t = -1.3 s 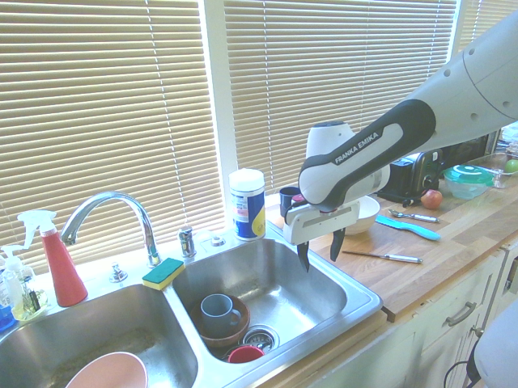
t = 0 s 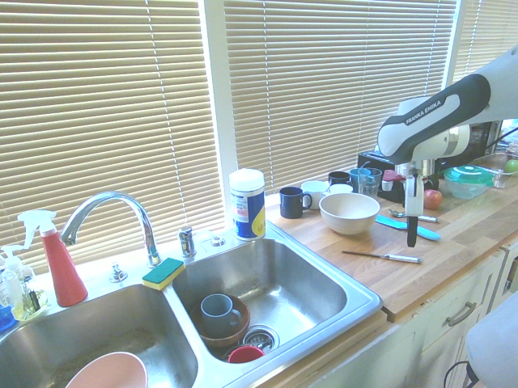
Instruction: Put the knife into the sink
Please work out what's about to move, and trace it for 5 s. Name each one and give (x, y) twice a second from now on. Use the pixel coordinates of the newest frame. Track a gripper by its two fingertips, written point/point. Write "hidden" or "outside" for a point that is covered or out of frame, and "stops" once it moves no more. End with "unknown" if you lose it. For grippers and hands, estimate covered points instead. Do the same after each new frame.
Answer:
silver table knife: (384, 256) (384, 256) (384, 256) (384, 256) (384, 256) (384, 254) (374, 248) (335, 245) (288, 271) (269, 297) (267, 312)
robot gripper: (411, 247)/(413, 238) (409, 257)/(410, 248) (401, 266)/(405, 256) (398, 268)/(402, 257) (400, 265)/(403, 258) (402, 262)/(404, 259) (391, 258)/(394, 254) (347, 256)/(351, 253) (295, 285)/(301, 283) (274, 311)/(281, 309) (270, 326)/(276, 324)

